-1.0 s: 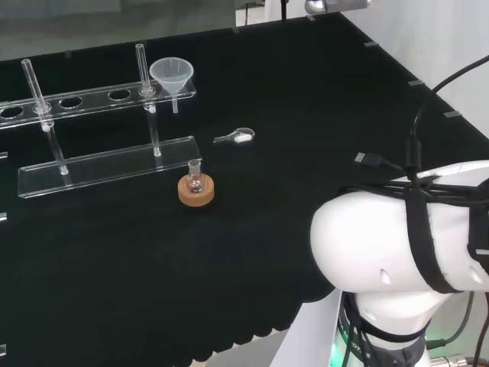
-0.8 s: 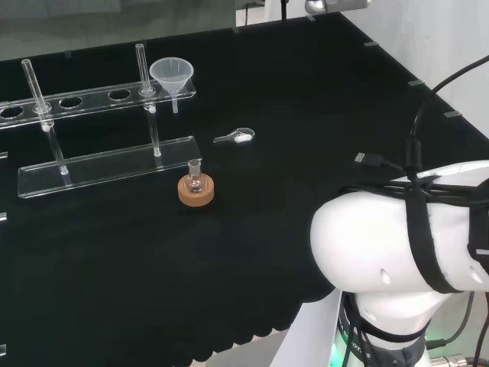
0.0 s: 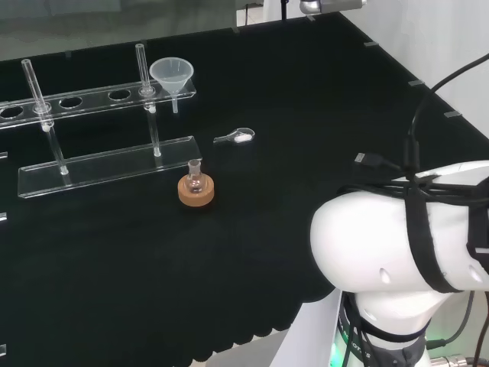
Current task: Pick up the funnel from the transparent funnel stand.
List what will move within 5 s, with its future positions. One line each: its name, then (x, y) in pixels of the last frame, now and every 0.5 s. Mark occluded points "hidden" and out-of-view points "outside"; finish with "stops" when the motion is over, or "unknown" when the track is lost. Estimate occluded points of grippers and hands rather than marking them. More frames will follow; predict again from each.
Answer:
robot's hand: outside outside outside outside outside (200, 8) (184, 28) (169, 45) (161, 58) (158, 63) (158, 69)

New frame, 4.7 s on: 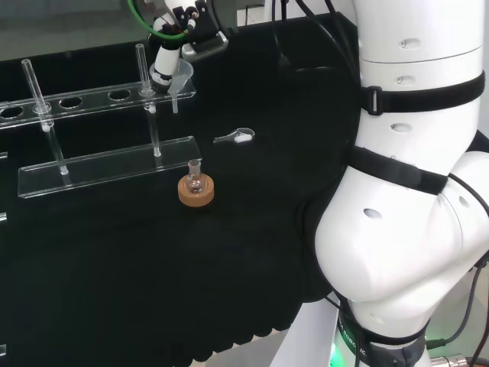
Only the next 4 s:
translucent plastic funnel: (172, 78) (172, 78) (172, 78) (172, 78) (172, 78) (172, 78) (170, 76) (167, 61) (171, 47)
robot's hand: (157, 65) (159, 69) (161, 68) (162, 73) (168, 74) (166, 78) (175, 73) (166, 58) (169, 44)

